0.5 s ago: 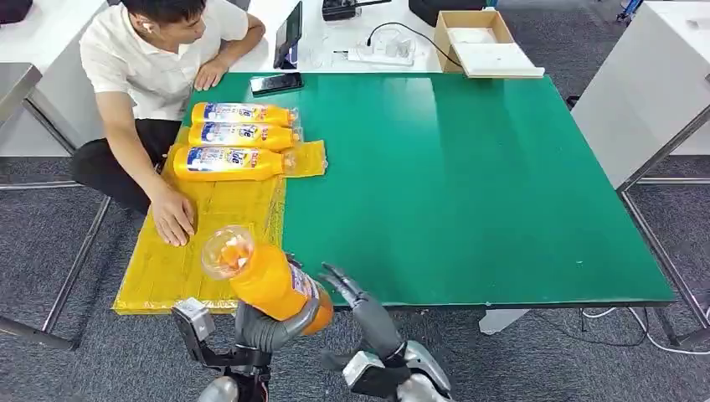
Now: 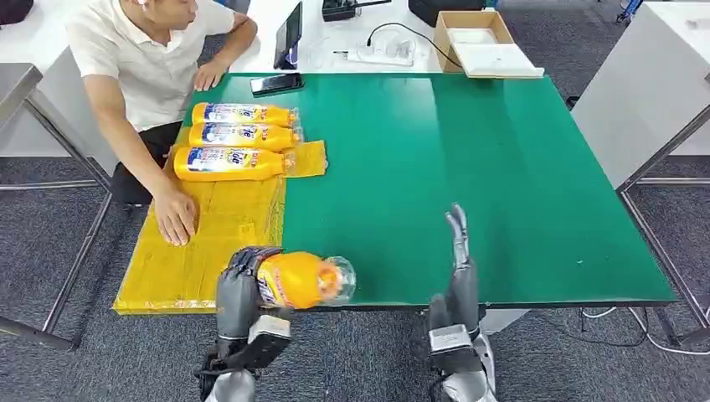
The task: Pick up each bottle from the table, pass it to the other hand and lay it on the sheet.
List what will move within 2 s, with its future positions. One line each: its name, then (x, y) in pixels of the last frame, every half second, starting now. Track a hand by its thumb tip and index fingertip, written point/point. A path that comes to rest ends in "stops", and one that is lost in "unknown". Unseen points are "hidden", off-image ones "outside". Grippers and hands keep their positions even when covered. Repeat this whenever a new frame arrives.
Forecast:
orange detergent bottle: (294, 279) (269, 252) (249, 235) (250, 232) (254, 231)
left robot hand: (276, 304)/(281, 251) (262, 274)/(265, 229) (250, 254)/(252, 214) (254, 247)/(257, 207) (261, 238)/(262, 199)
right robot hand: (437, 297)/(448, 214) (429, 273)/(434, 195) (425, 256)/(425, 184) (428, 251)/(428, 188) (431, 251)/(433, 192)
seated person's left hand (as seen in image): (196, 215)/(194, 233) (178, 206)/(168, 217) (166, 199)/(153, 206) stops
bystander's hand: outside outside (676, 295)/(623, 306) (698, 281)/(654, 283) outside

